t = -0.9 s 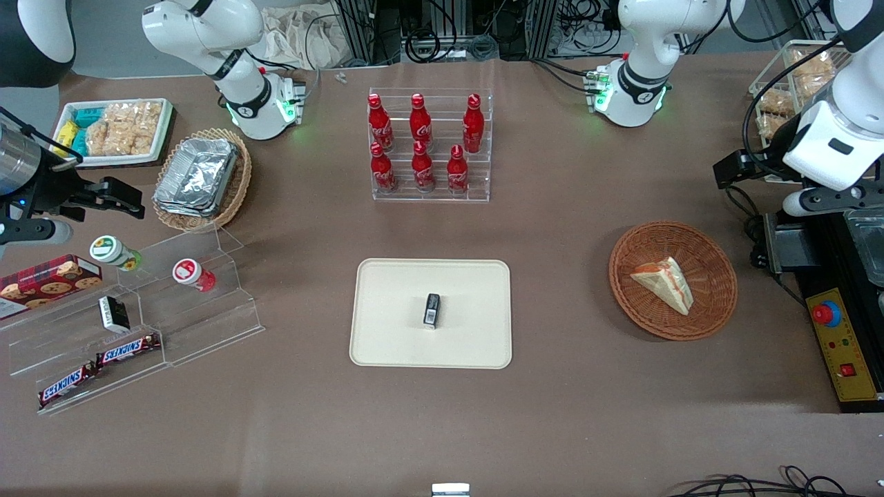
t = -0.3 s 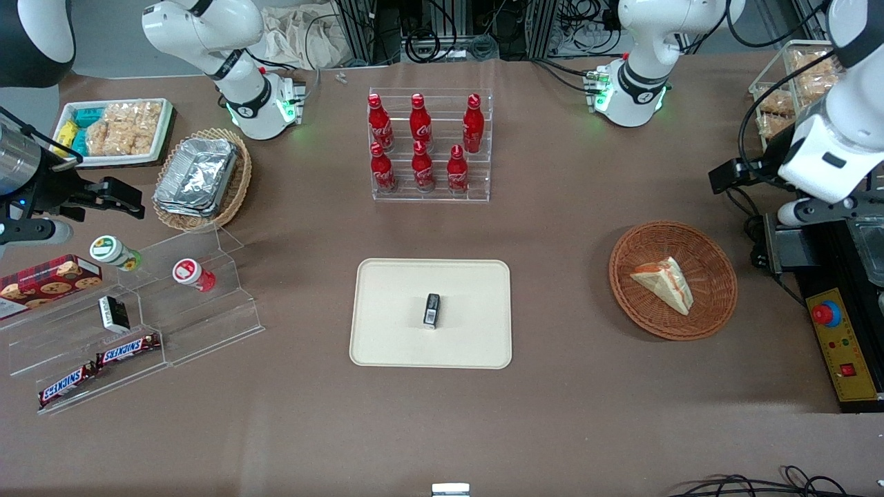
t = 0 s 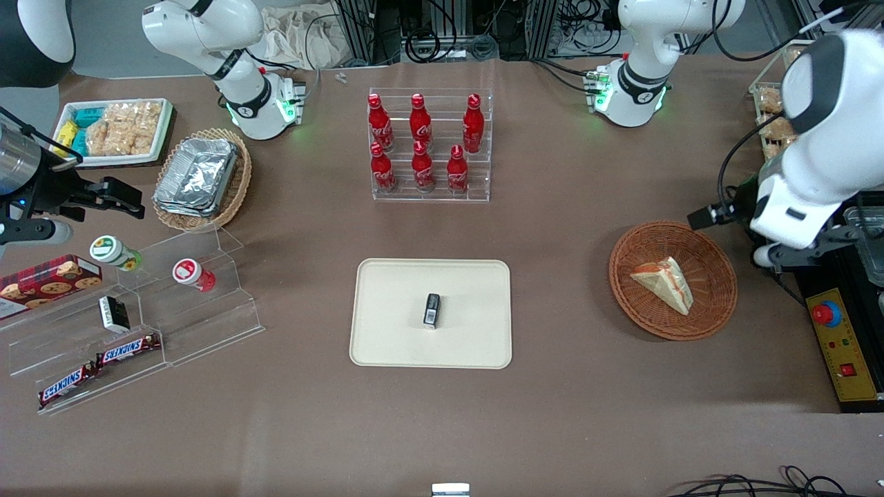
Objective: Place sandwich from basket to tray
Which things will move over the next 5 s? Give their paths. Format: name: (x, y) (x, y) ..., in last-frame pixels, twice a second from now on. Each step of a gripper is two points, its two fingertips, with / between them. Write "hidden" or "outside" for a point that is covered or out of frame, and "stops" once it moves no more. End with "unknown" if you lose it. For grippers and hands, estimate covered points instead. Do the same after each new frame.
triangular sandwich: (666, 283) (666, 283) (666, 283) (670, 278) (641, 278) (559, 296) (510, 310) (505, 314) (498, 320) (491, 325) (483, 318)
right gripper: (688, 217)/(693, 228) (662, 258)/(667, 268) (654, 272)/(661, 282) (656, 273)/(665, 283) (631, 273)/(642, 282) (549, 295)/(566, 298) (500, 311)/(521, 311) (494, 315)/(516, 316) (487, 319)/(509, 321) (480, 323)/(502, 326) (472, 321)/(494, 323)

